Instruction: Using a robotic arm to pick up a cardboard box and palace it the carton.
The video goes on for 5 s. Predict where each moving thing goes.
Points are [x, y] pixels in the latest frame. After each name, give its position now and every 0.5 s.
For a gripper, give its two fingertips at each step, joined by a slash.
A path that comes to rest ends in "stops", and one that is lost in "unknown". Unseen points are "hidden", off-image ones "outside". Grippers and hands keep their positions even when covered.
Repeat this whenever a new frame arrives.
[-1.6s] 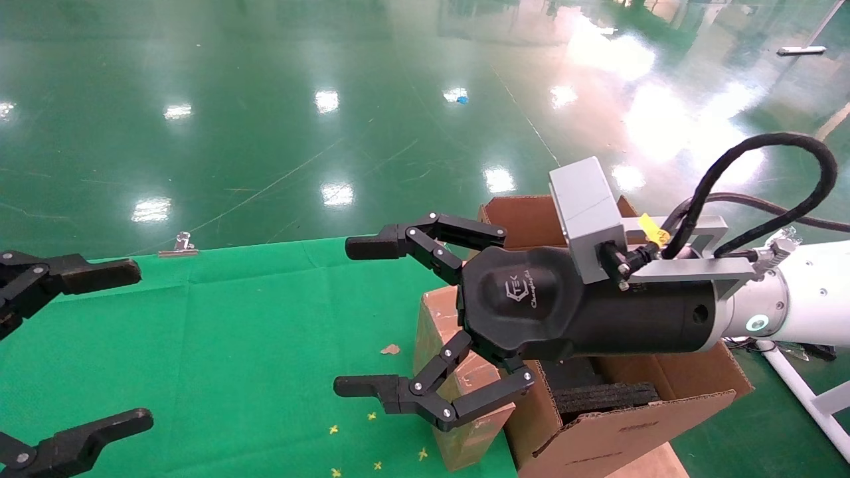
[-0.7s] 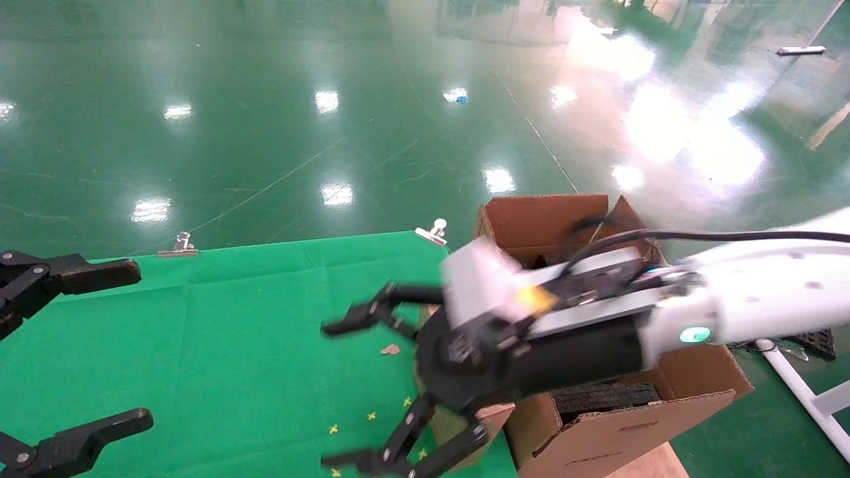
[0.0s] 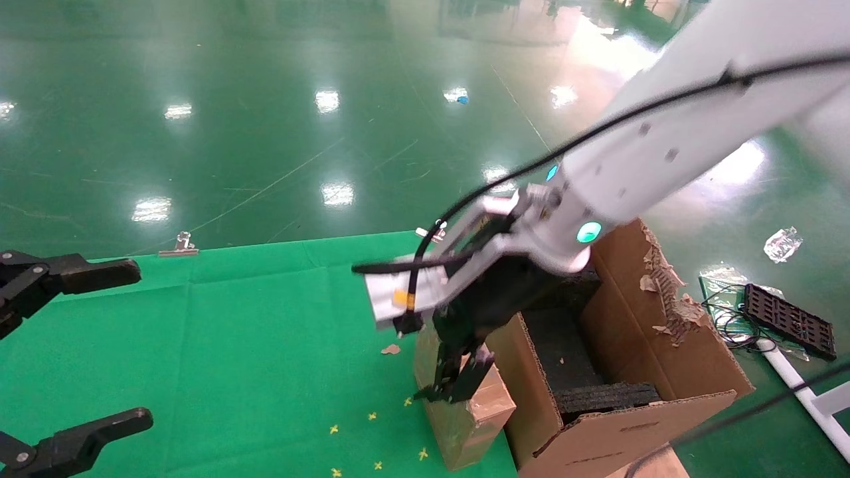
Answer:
small taped cardboard box: [461, 378] [461, 378] [461, 378] [457, 378] [454, 378] [459, 378] [465, 377] [433, 313] [515, 165] [623, 202] [648, 281]
robot's right gripper: [399, 405]/[376, 333] [455, 398]/[428, 331] [465, 413]/[440, 346] [433, 395]/[455, 338] [407, 392]/[451, 357] [423, 396]/[465, 361] [435, 399]/[468, 371] [425, 336]/[440, 323] [500, 147]/[510, 143] [618, 220]/[628, 219] [644, 287]/[653, 286]

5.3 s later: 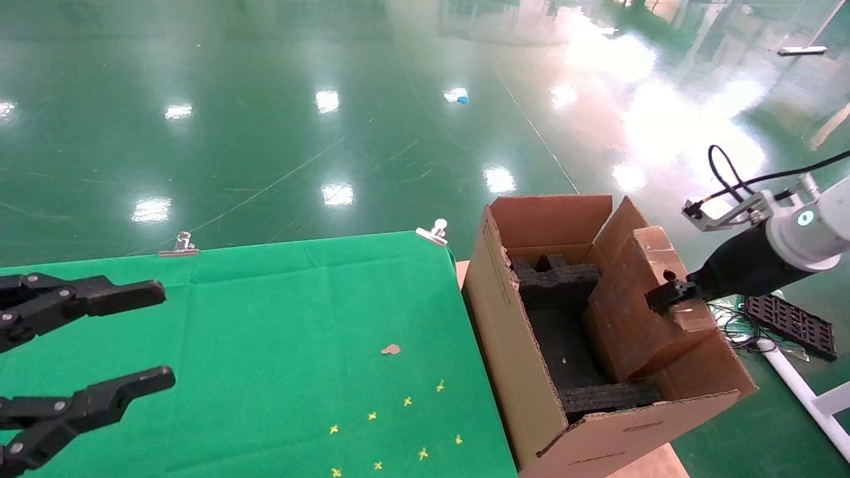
small taped cardboard box: [645, 304] [632, 317] [618, 330] [609, 337] [603, 341] stops
robot's right gripper: [641, 303]/[650, 301] [620, 328]/[628, 326] [604, 343]/[611, 340] [611, 343]/[621, 339] [610, 338]/[634, 330] [595, 292]/[630, 278] [589, 178]/[630, 158] [562, 165]/[599, 142] [456, 219]/[485, 192] [378, 260]/[402, 221] [332, 301]/[351, 234]

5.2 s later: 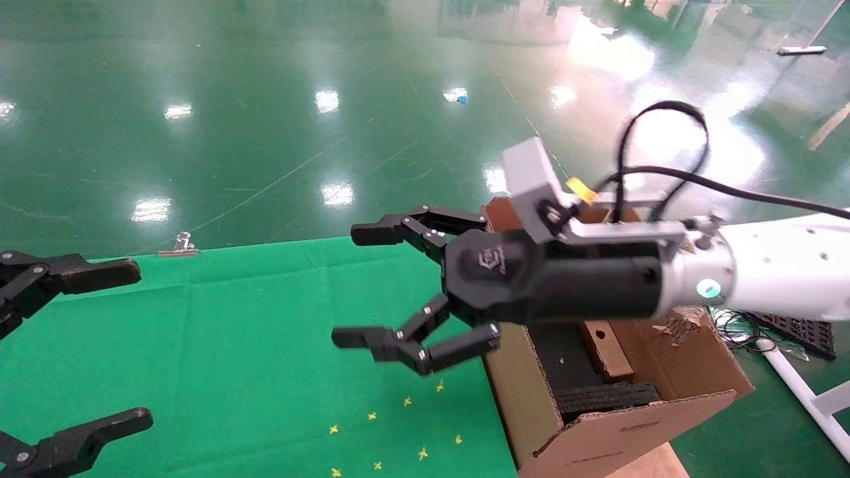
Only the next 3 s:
robot's right gripper: [325, 327]/[341, 242] [326, 386]/[334, 263] [325, 379]/[334, 260] stops

